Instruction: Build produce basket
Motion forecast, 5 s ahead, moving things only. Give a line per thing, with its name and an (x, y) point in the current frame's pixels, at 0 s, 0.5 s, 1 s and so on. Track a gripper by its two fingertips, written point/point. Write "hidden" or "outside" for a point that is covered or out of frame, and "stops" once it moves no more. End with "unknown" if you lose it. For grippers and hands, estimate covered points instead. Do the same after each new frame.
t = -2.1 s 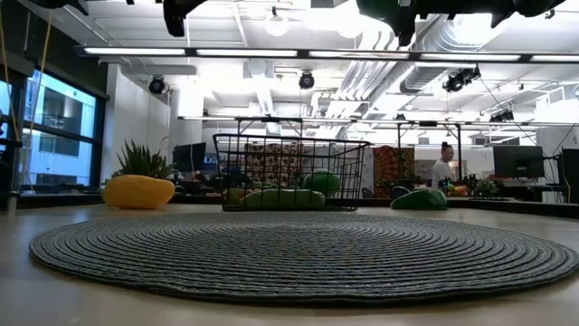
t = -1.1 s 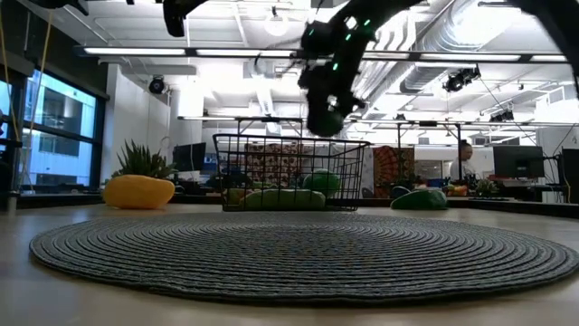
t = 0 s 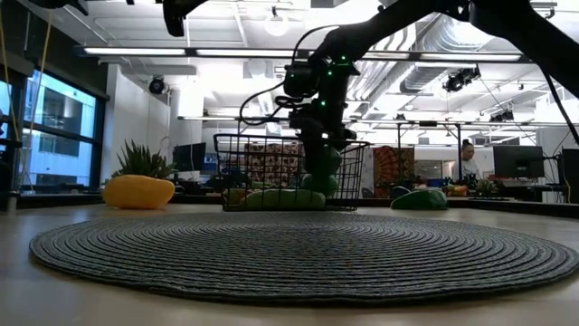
green bell pepper: (323, 161) (326, 168) (330, 189) stops
long light green cucumber: (282, 199) (280, 199) (272, 199) stops
robot's left gripper: outside outside outside outside outside outside outside outside outside (223, 5)/outside (223, 6)/outside
robot's right gripper: (313, 169)/(328, 170) (316, 169)/(335, 172) (313, 169)/(334, 171) (313, 113)/(326, 122) (349, 37)/(359, 69) (361, 16)/(365, 51) outside/(361, 35) outside/(361, 32) outside/(539, 52) outside outside

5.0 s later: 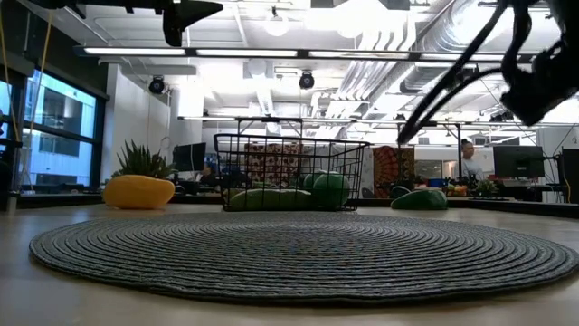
small green cucumber: hidden hidden hidden hidden (546, 92) (489, 67) (394, 25) (384, 16) (375, 6) (345, 18) (290, 78)
robot's left gripper: (223, 6)/outside (222, 7)/outside (222, 8)/outside (222, 8)/outside (222, 9)/outside (222, 10)/outside (222, 10)/outside (223, 0)/outside (223, 0)/outside outside outside
robot's right gripper: outside outside outside outside outside (457, 35)/(457, 55) (384, 14)/(384, 38) outside outside (342, 0)/(344, 21) (271, 69)/(280, 80)

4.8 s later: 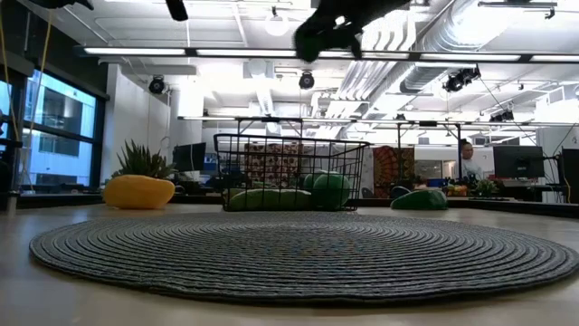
small green cucumber: (308, 44) (263, 129) (250, 166) (249, 171) (244, 178) (239, 187) (235, 192) stops
robot's right gripper: (299, 38)/(305, 50) (245, 124)/(257, 134) (238, 162)/(252, 171) (239, 164)/(253, 173) (230, 158)/(252, 172) (292, 122)/(304, 127) (347, 75)/(357, 94) outside/(373, 8) outside/(369, 14) outside/(369, 14) (382, 0)/(383, 42)

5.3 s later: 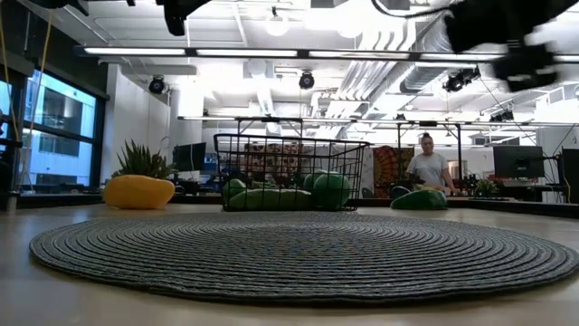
tan potato: hidden hidden hidden hidden hidden hidden hidden (508, 47) (437, 32) (367, 18) (369, 18)
robot's right gripper: (474, 20)/(493, 70) outside outside outside outside outside outside outside (365, 2)/(365, 33) outside/(357, 14) outside/(358, 17)

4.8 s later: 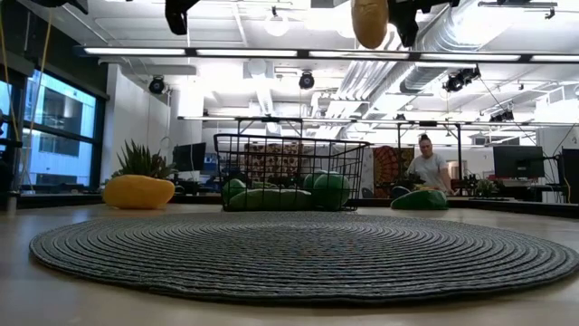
tan potato: (369, 18) (369, 19) (320, 72) (301, 149) (306, 171) (300, 171) (296, 174) stops
robot's right gripper: outside/(358, 16) outside/(357, 18) (301, 53)/(311, 66) (275, 143)/(289, 150) (286, 164)/(302, 168) (281, 163)/(298, 168) (274, 160)/(296, 167) (295, 132)/(317, 138) (317, 122)/(336, 126) (361, 114)/(387, 123) (370, 149)/(395, 159)

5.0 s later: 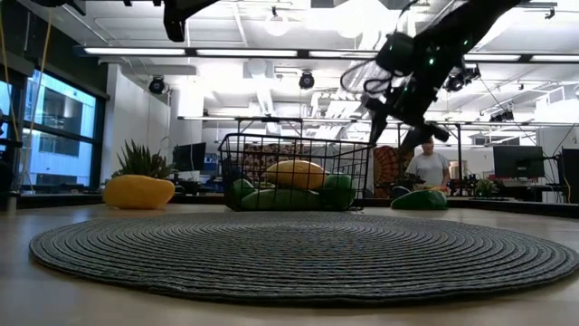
black wire basket: (297, 173) (294, 173) (290, 173) (284, 173) stops
long light green cucumber: (281, 199) (277, 199) (272, 199) (266, 199) stops
robot's right gripper: (370, 149)/(395, 159) (372, 155)/(379, 159) (367, 152)/(368, 153) (390, 128)/(391, 128) (387, 56)/(388, 60) (373, 8)/(376, 39) stops

